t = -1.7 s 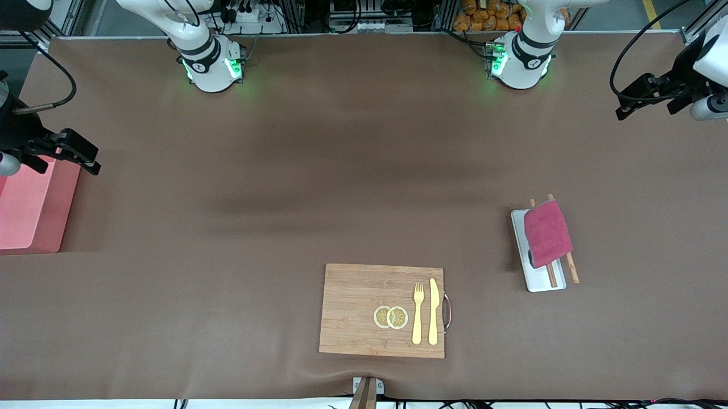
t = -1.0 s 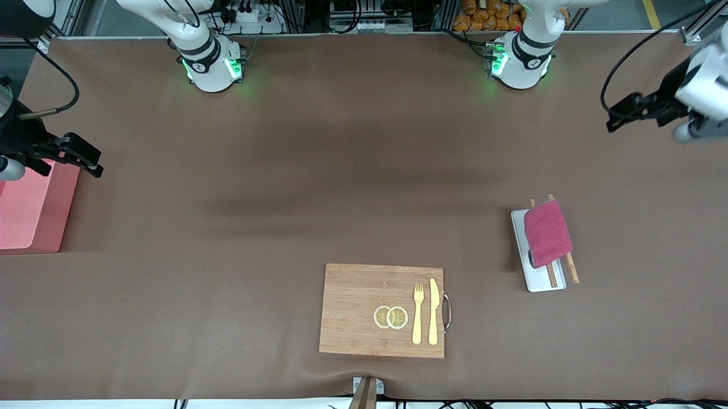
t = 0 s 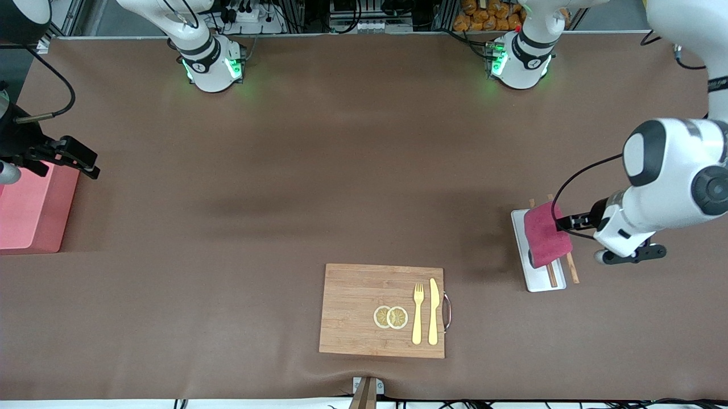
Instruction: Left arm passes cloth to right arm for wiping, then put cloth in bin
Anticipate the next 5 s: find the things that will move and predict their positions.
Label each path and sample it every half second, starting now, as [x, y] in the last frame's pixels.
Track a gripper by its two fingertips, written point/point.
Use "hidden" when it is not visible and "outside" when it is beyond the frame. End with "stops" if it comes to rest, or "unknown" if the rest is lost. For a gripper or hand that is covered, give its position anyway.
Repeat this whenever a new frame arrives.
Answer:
pink cloth: [547, 233] [547, 233] [547, 233] [547, 233] [547, 233] [539, 230] [526, 225] [492, 214] [406, 195] [311, 196] [264, 187]
robot's left gripper: [559, 228]/[593, 223] [553, 233]/[576, 229] [553, 233]/[571, 230] [556, 233]/[567, 230] [557, 233]/[566, 231] [563, 232]/[564, 232] [554, 230]/[555, 230] [503, 215]/[504, 214] [414, 187]/[415, 186] [317, 191]/[318, 190] [267, 177]/[267, 176]
robot's right gripper: [48, 173]/[96, 175] [51, 173]/[97, 175] [57, 176]/[103, 178] [58, 176]/[104, 178] [65, 175]/[110, 179] [87, 171]/[130, 178] [114, 159]/[147, 174] [150, 147]/[171, 171] [192, 142]/[203, 176] [226, 146]/[237, 182] [255, 162]/[266, 197]

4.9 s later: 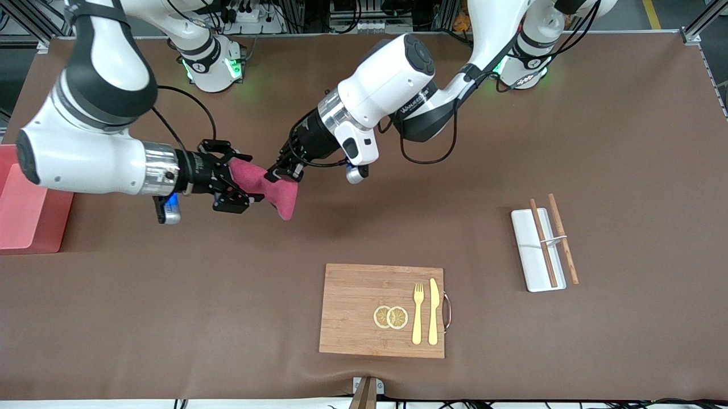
pink cloth: [265, 186] [256, 189] [247, 192] [239, 204] [254, 227] [196, 233] [119, 235] [111, 242] [190, 250] [253, 244] [209, 237]
robot's left gripper: [268, 178]/[268, 177] [266, 180]/[267, 175] [300, 193]/[304, 161] [444, 189]/[464, 155] [553, 184]/[583, 161] [627, 167]/[664, 155] [638, 153]/[679, 143] [635, 145]/[676, 136] [617, 143]/[660, 137] [614, 142]/[658, 137] [624, 143]/[670, 135]
robot's right gripper: [252, 160]/[263, 196] [268, 181]/[271, 193] [259, 189]/[259, 191] [230, 205]/[231, 207] [245, 232]/[246, 234] [200, 245]/[202, 246] [106, 244]/[108, 245] [99, 253]/[101, 253] [168, 261]/[170, 262] [263, 247]/[265, 248] [194, 248]/[197, 249]

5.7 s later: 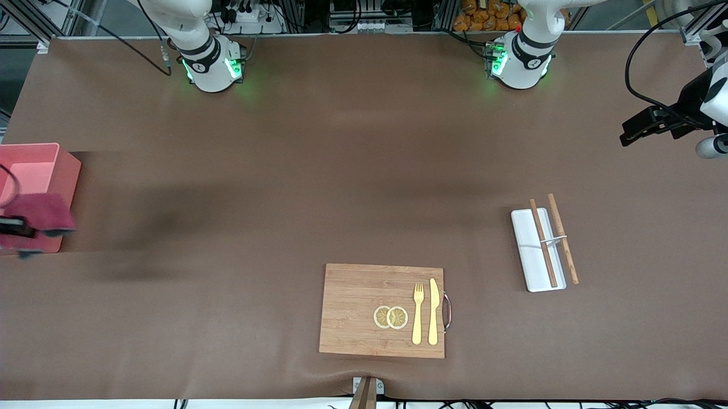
pink cloth: [36, 220] [7, 204] [8, 209] [14, 218] stops
robot's right gripper: [32, 234]/[35, 234] outside outside outside/[5, 223] outside/[5, 216] outside outside/[27, 209] [31, 179]/[70, 184] [79, 159]/[118, 166] [75, 162]/[114, 170] [62, 165]/[102, 173]

